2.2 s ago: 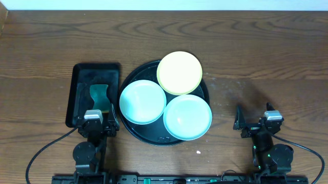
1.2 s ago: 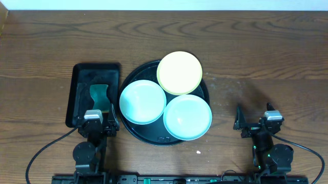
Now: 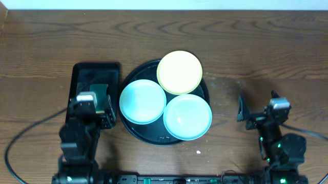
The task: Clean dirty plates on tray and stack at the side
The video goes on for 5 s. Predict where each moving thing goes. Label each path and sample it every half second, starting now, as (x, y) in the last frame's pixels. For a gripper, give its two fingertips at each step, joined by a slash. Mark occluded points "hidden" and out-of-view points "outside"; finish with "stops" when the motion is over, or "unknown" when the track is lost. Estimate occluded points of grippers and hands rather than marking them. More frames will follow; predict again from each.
green and yellow sponge: (100, 99) (100, 99) (100, 99) (100, 99) (100, 99) (100, 99) (100, 99) (101, 99) (106, 93) (113, 85) (134, 96)
robot's left gripper: (85, 97)/(107, 95) (81, 84)/(104, 82) (88, 81)/(109, 78) (70, 88)/(90, 80) (70, 89)/(90, 80) (74, 94)/(94, 86) (86, 93)/(98, 89) (96, 100)/(105, 98) (100, 99)/(101, 99) (113, 84)/(114, 84) (132, 98)/(133, 98)
robot's right gripper: (240, 94)/(270, 90) (225, 71)/(250, 67) (186, 74)/(198, 73) (158, 96)/(167, 94) (161, 96)/(168, 95) (162, 99)/(166, 98) stops

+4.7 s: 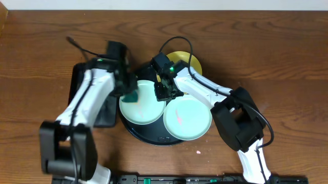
green and yellow sponge: (129, 90) (138, 100) (137, 105) (141, 99) (138, 94) (96, 77) (80, 82) stops
mint green plate: (142, 102) (142, 102) (142, 102) (142, 98) (141, 98) (141, 99) (148, 88) (148, 87) (147, 86) (156, 85) (203, 84)
robot's left gripper: (128, 91)/(130, 90) (139, 101)/(140, 100) (133, 105)/(134, 105) (138, 95)/(139, 95) (143, 93)/(144, 92) (85, 74)/(86, 73) (75, 78)/(76, 77) (75, 78)/(76, 77) (75, 79)/(76, 78) stops
robot's right gripper: (164, 98)/(164, 98) (164, 98)/(164, 98) (164, 98)/(164, 98) (164, 97)/(164, 97) (164, 97)/(164, 97) (159, 95)/(159, 95) (171, 76)/(171, 76) (160, 73)/(160, 73) (157, 77)/(157, 77) (178, 62)/(178, 62) (253, 64)/(253, 64)

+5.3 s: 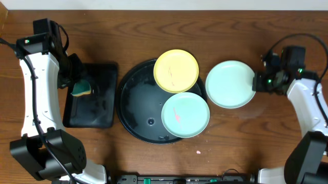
green and yellow sponge: (80, 85) (80, 85) (83, 84) (87, 83) (87, 83) (87, 83) (87, 83) (113, 87) (126, 93) (135, 99) (142, 105)
mint green plate: (231, 84) (232, 92) stops
mint green plate: (186, 115) (186, 115) (186, 115) (186, 115) (182, 117) (162, 110) (149, 109) (147, 107) stops
robot's left gripper: (76, 81)/(77, 80) (76, 81)/(77, 80) (76, 81)/(78, 80) (83, 79)/(84, 78) (83, 79)/(84, 78) (83, 79)/(84, 78) (83, 79)/(84, 78) (103, 80)/(105, 80) (135, 101)/(136, 100) (140, 106)/(142, 106) (132, 103)/(133, 103)
robot's right gripper: (255, 82)/(255, 82) (250, 94)/(257, 95) (229, 86)/(239, 86) (204, 105)/(215, 103) (205, 111)/(205, 111) (181, 94)/(181, 94) (171, 106)/(171, 106) (168, 104)/(168, 104) stops

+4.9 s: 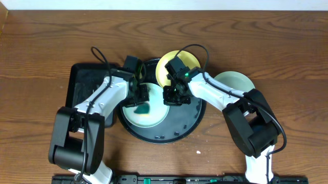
green and yellow sponge: (142, 103) (141, 109) (143, 101) (137, 107) (145, 100) (133, 85) (94, 92) (92, 93) stops
mint green plate: (146, 105) (146, 105) (146, 104) (147, 106) (146, 105) (146, 103) (150, 103) (153, 92) (156, 81) (157, 80) (155, 100)
robot's left gripper: (141, 102)/(142, 102) (138, 109)/(139, 109) (141, 98)/(142, 98) (131, 105)/(132, 105) (143, 98)/(144, 98) (130, 82)/(131, 81) (86, 88)/(87, 87) (87, 90)/(88, 89) stops
robot's right gripper: (168, 103)/(168, 103) (168, 103)/(168, 103) (168, 103)/(168, 103) (168, 103)/(168, 103) (168, 103)/(168, 103) (168, 103)/(168, 103) (170, 97)/(170, 97) (174, 82)/(174, 82) (167, 73)/(167, 73) (169, 75)/(169, 75) (168, 86)/(168, 86)

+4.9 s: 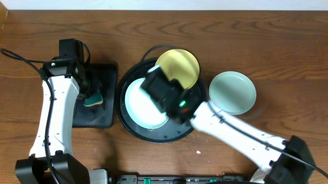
green and yellow sponge: (93, 95) (93, 95) (93, 95) (93, 94) (93, 94) (93, 94) (93, 94) (107, 89) (125, 83) (150, 102) (154, 93)
mint green plate: (148, 103) (204, 76) (215, 82) (226, 89) (233, 93) stops
yellow plate: (177, 71) (177, 71) (177, 71) (177, 71) (177, 71) (177, 71) (175, 76) (165, 87) (156, 98) stops
robot's left gripper: (87, 91)/(88, 91) (87, 91)/(88, 91) (87, 91)/(88, 90) (87, 91)/(88, 90) (87, 90)/(88, 89) (87, 90)/(88, 89) (87, 90)/(88, 89) (87, 90)/(89, 89) (122, 79)/(124, 79) (150, 100)/(151, 100) (153, 91)/(154, 91)
robot's right gripper: (165, 89)/(165, 89) (230, 72)/(230, 72) (269, 87)/(269, 87) (254, 90)/(261, 91) (217, 56)/(229, 56) (194, 63)/(201, 61) (193, 68)/(193, 68) (175, 83)/(175, 83) (176, 95)/(176, 95) stops

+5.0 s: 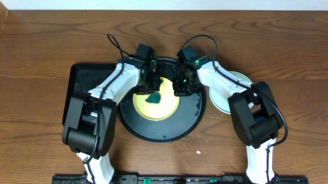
green and yellow sponge: (154, 93) (156, 100) (140, 93) (92, 91) (91, 95) (92, 95) (92, 95) (92, 95) (94, 94) (97, 92) (100, 90)
yellow plate: (156, 99) (156, 98) (155, 98) (156, 98) (162, 81) (172, 69) (199, 71) (227, 72) (236, 79) (233, 88) (232, 91)
robot's left gripper: (153, 91)/(154, 91) (155, 100)/(156, 100) (136, 90)/(137, 89) (85, 87)/(87, 86) (85, 91)/(86, 91) (86, 91)/(87, 91) (86, 91)/(87, 91) (86, 91)/(87, 91) (86, 91)/(87, 91) (91, 90)/(92, 89) (101, 86)/(103, 85)
robot's right gripper: (177, 95)/(177, 95) (177, 95)/(177, 95) (176, 95)/(176, 95) (178, 93)/(178, 93) (180, 70)/(180, 70) (181, 64)/(181, 64) (174, 74)/(174, 74) (254, 65)/(254, 65) (256, 93)/(256, 93) (245, 78)/(259, 82) (235, 72)/(252, 74)

